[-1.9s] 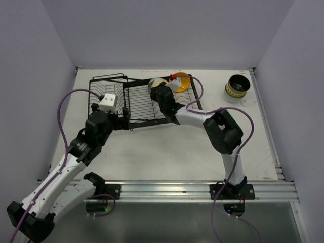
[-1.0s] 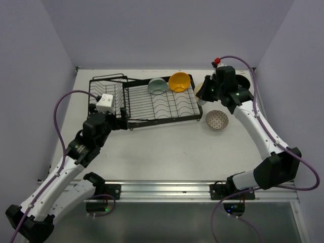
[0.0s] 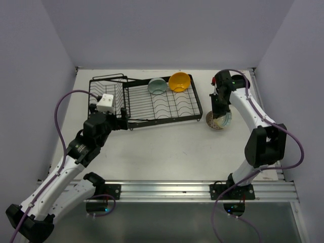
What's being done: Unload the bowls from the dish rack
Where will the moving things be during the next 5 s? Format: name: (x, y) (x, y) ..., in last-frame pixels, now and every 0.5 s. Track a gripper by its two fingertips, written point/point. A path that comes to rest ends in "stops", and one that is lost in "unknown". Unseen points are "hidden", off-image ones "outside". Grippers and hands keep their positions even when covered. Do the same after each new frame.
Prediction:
black wire dish rack: (145, 101) (145, 101) (145, 101) (145, 101) (145, 101) (145, 101) (145, 101) (146, 101) (145, 102) (147, 105) (149, 107)
robot's right gripper: (214, 118)/(215, 118) (211, 117)/(216, 117) (196, 93)/(205, 94) (156, 82)/(167, 87) (152, 79)/(162, 86) (152, 79)/(157, 85) (151, 82)/(152, 82) (150, 83)/(150, 83) (147, 83)/(148, 84) (147, 87)/(147, 87) (151, 90)/(151, 90)

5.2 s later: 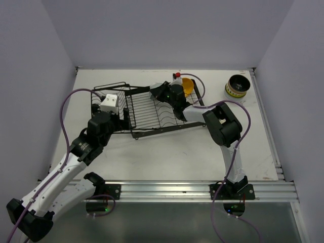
pale green bowl: (158, 90) (158, 80) (159, 79) (185, 88) (223, 110) (224, 120) stops
robot's right gripper: (151, 90)/(152, 90) (152, 77)/(153, 78) (147, 78)/(148, 78) (188, 86)/(189, 86) (216, 111)/(217, 111) (215, 118)/(216, 119) (211, 118)/(216, 119) (211, 116)/(217, 117) (192, 85)/(202, 90) (179, 80)/(187, 89) (178, 74)/(185, 84)

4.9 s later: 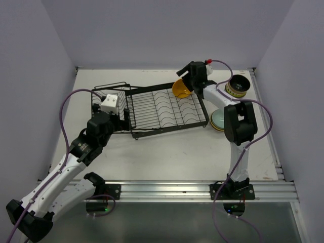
yellow bowl: (183, 88) (183, 88) (183, 88) (182, 88) (181, 86) (187, 80) (198, 73) (213, 85) (224, 106) (229, 118) (226, 118)
robot's right gripper: (178, 73)/(185, 83) (179, 78)/(183, 83) (178, 79)/(179, 80) (178, 81)/(179, 82) (178, 82)/(179, 83) (176, 76)/(177, 76) (183, 71)/(183, 71) (216, 97)/(217, 97) (221, 114)/(221, 114) (219, 117)/(220, 117) (215, 117)/(217, 117)

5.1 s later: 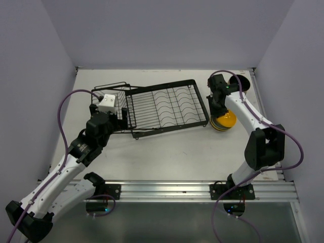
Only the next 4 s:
robot's right gripper: (215, 117)/(217, 117) (211, 118)/(220, 116) (212, 115)/(218, 114) (212, 117)/(214, 117) (212, 118)/(213, 118) (208, 116)/(218, 115) (203, 103)/(221, 103) (204, 108)/(222, 110) (204, 108)/(222, 110)

